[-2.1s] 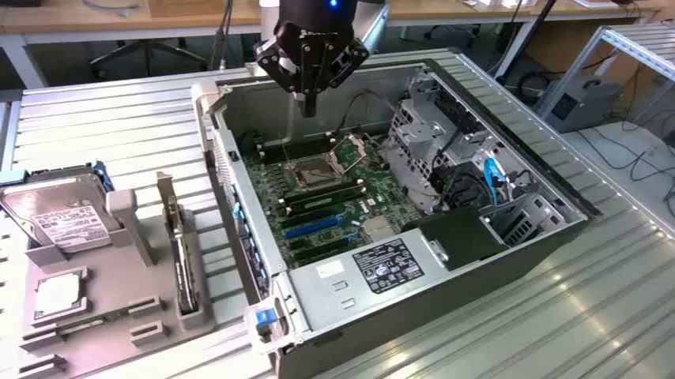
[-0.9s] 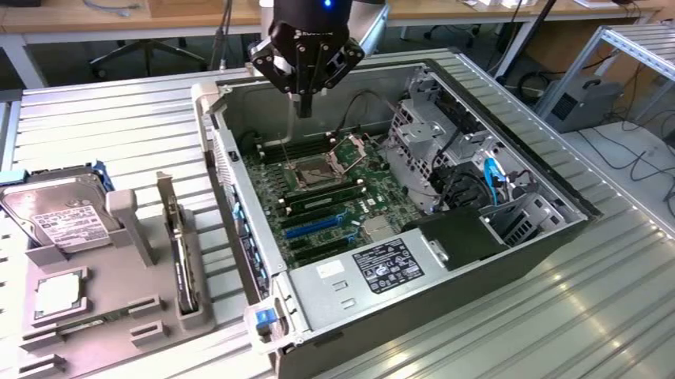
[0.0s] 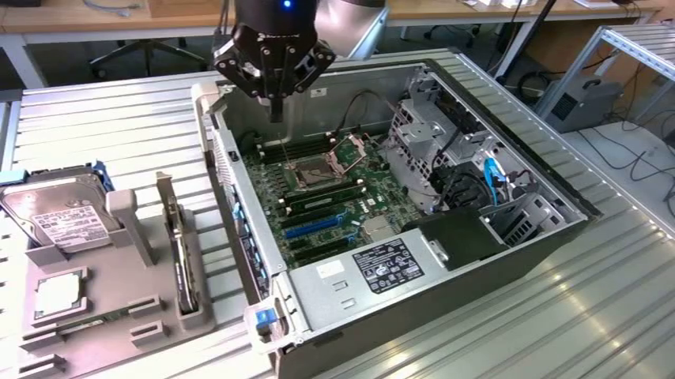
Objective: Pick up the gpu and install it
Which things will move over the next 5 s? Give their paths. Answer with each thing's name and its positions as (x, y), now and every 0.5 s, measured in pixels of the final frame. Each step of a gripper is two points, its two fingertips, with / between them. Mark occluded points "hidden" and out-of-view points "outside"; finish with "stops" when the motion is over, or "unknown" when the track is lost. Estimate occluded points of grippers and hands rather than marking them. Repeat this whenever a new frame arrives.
black two-finger gripper: (273, 122)/(281, 122) (243, 128)/(251, 127) (212, 133)/(221, 133) (182, 139)/(191, 138) (155, 144)/(165, 142) (151, 149)/(161, 148) (151, 157)/(160, 156) (148, 171)/(159, 170) (146, 181)/(157, 180) (145, 187)/(155, 186) (143, 195)/(154, 194)

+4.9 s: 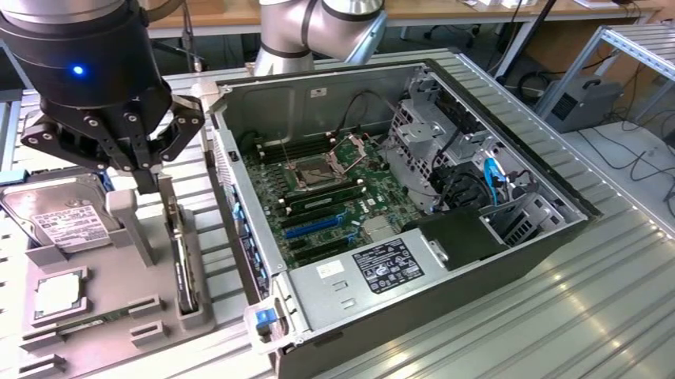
black two-finger gripper: (143, 194)/(154, 193) (143, 200)/(153, 199) (142, 205)/(154, 203) (141, 205)/(155, 203) (140, 206)/(157, 203) (139, 209)/(160, 205) (140, 215)/(164, 210) (140, 221)/(168, 215) (140, 227)/(172, 220) (141, 232)/(175, 225) (144, 237)/(176, 231)

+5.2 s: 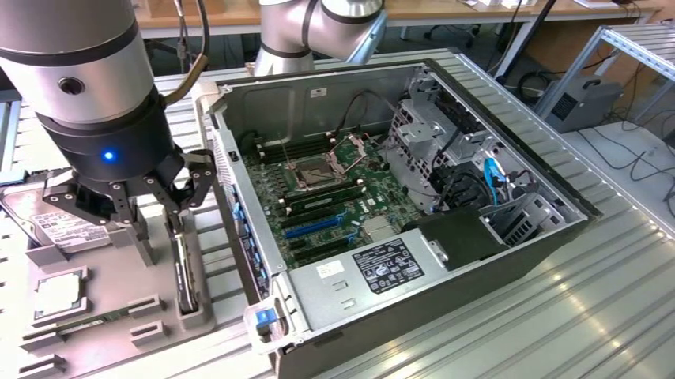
black two-finger gripper: (145, 239)/(177, 233) (138, 241)/(184, 231) (141, 245)/(187, 235) (145, 251)/(191, 241) (149, 259)/(194, 249) (153, 264)/(196, 255) (156, 268)/(198, 259) (157, 270)/(199, 262) stops

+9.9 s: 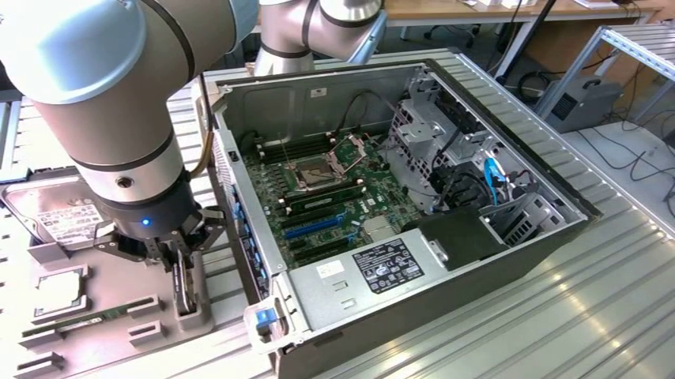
graphics card: (179, 257) (179, 257) (179, 257) (180, 256) (180, 255) (178, 250) (175, 244) (169, 231) (162, 215) (157, 200) (155, 189)
black two-finger gripper: (171, 271)/(189, 267) (171, 271)/(189, 267) (171, 271)/(189, 267) (172, 271)/(190, 267) (172, 269)/(190, 265) (168, 263)/(187, 259) (164, 256)/(184, 252) (157, 242)/(178, 238) (149, 224)/(172, 220) (143, 207)/(167, 203) (139, 194)/(165, 190)

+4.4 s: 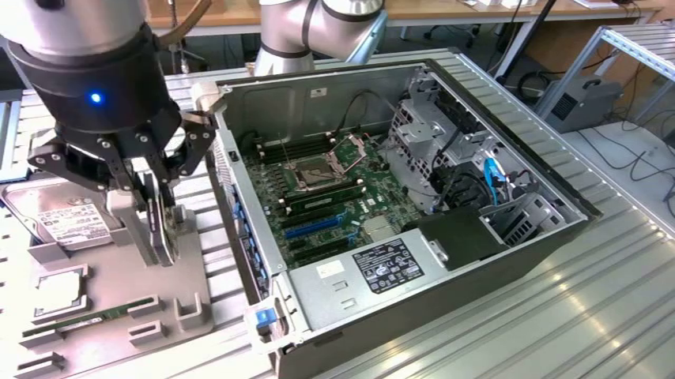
graphics card: (157, 202) (155, 191) (153, 180) (151, 168) (149, 157) (177, 148) (226, 140) (275, 132) (325, 125) (354, 118) (379, 111)
black two-finger gripper: (143, 210)/(168, 205) (140, 197)/(165, 192) (136, 184)/(162, 179) (132, 171)/(160, 167) (128, 158)/(157, 154) (157, 147)/(185, 143) (208, 138)/(234, 134) (259, 130)/(283, 125) (310, 121)/(332, 117) (344, 115)/(365, 111) (374, 110)/(393, 105)

